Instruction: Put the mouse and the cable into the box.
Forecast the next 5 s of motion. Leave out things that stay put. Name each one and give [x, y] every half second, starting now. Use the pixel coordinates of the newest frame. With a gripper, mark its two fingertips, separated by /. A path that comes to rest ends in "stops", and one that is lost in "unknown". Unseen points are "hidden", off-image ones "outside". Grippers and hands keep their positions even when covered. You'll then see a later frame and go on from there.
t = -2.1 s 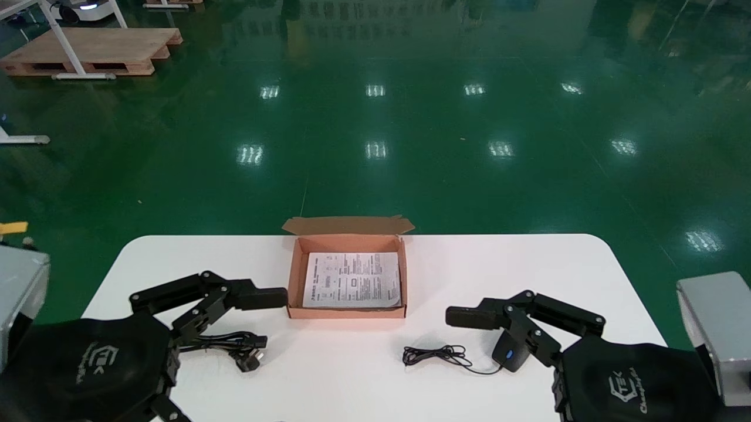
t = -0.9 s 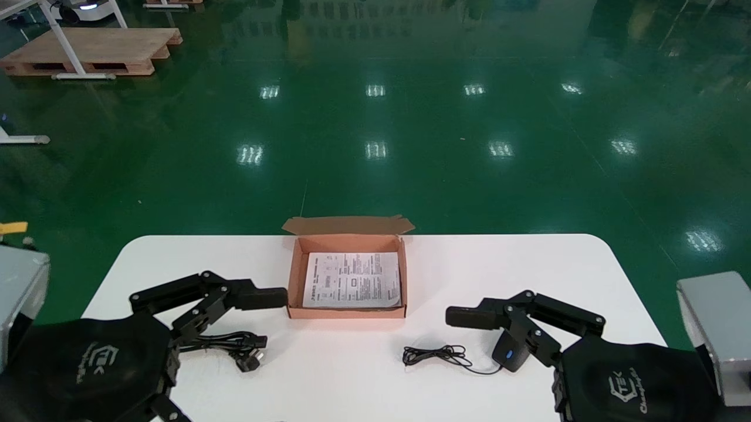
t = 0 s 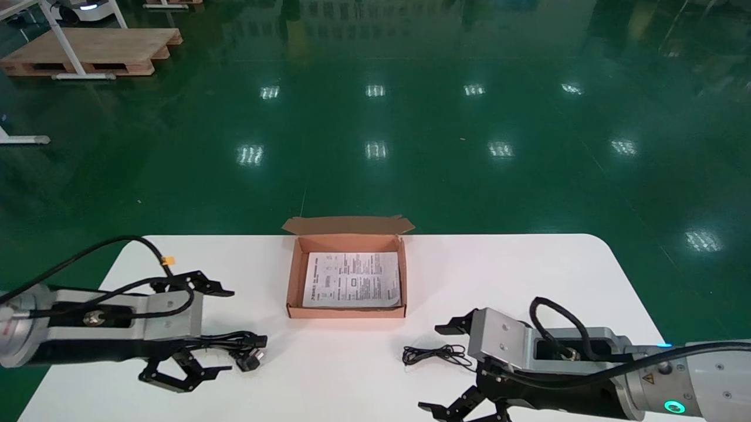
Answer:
black bundled power cable: [223, 347] [223, 347] [223, 347] [223, 347] [223, 347] [223, 347] [223, 347] [223, 347] [228, 340] [221, 332] [343, 272]
black wired mouse: [513, 347] [513, 347] [513, 347] [513, 347] hidden hidden hidden hidden hidden [514, 354] [519, 123]
robot's left gripper: [222, 367]/[228, 308] [196, 373]/[200, 324] [203, 371]/[207, 326] [213, 365]/[216, 321] [213, 364]/[216, 320] [213, 364]/[217, 320] [213, 363]/[217, 321] [215, 358]/[218, 325] [218, 349]/[219, 334] [218, 318]/[219, 312] [309, 260]/[309, 254]
robot's right gripper: [429, 401]/[440, 340] [426, 399]/[438, 341] [431, 397]/[443, 341] [429, 396]/[441, 341] [442, 384]/[452, 338] [435, 374]/[445, 331] [434, 370]/[445, 330] [434, 368]/[442, 336] [435, 359]/[439, 345] [464, 306]/[465, 302] [529, 115]/[532, 112]

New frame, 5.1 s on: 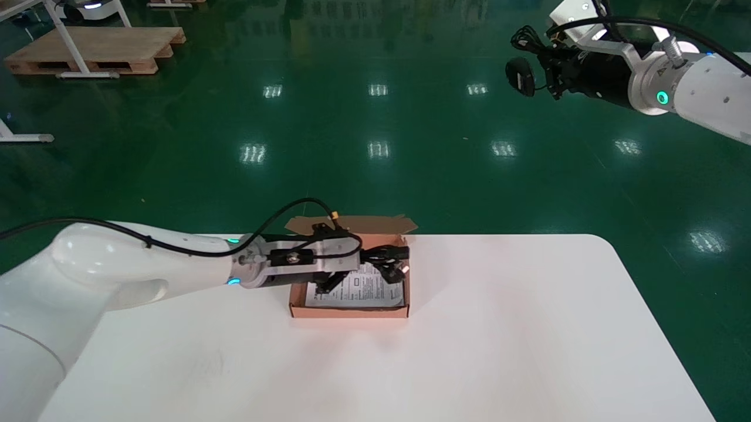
black bundled power cable: [367, 260] [365, 263] [350, 277] stops
black wired mouse: [520, 76] [547, 179] [526, 122] [521, 148] [473, 182] [408, 232] [332, 287] [325, 290] stops
robot's left gripper: [327, 260]/[327, 254] [337, 262]/[337, 256] [344, 270]/[345, 265] [343, 273]/[344, 266] [282, 234]/[279, 214] [210, 210]/[193, 176] [209, 213]/[190, 175] [208, 214]/[189, 175] [207, 214]/[188, 175] [209, 217]/[190, 179] [233, 247]/[211, 210]
robot's right gripper: [535, 91]/[539, 87] [536, 80]/[540, 76] [537, 79]/[540, 76] [536, 80]/[540, 76] [503, 111]/[506, 108] [397, 162]/[399, 158] [311, 210]/[313, 206] [316, 239]/[317, 235] [331, 241]/[333, 235] [348, 280]/[356, 263] [358, 334]/[378, 303]

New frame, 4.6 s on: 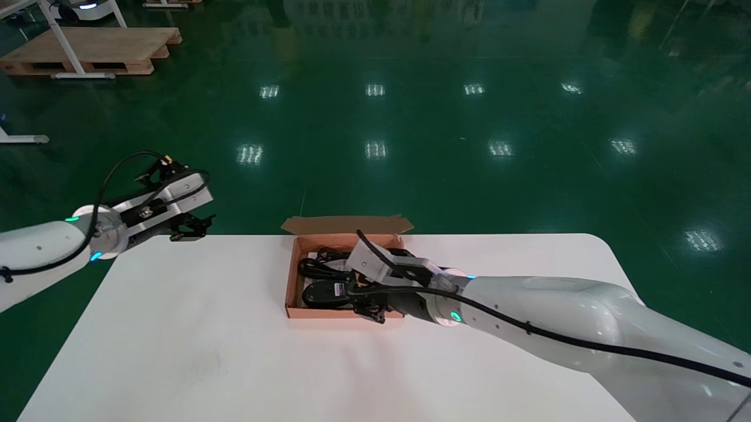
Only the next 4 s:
robot's left gripper: [211, 221]/[191, 183] [240, 254]/[217, 217] [273, 281]/[250, 241] [294, 316]/[275, 262] [276, 408]/[276, 308] outside/[270, 325] outside/[273, 319] stops
robot's right gripper: [352, 292]/[362, 273] [359, 341]/[380, 307] [373, 364]/[397, 316] [424, 406]/[437, 321] outside/[460, 333] stops

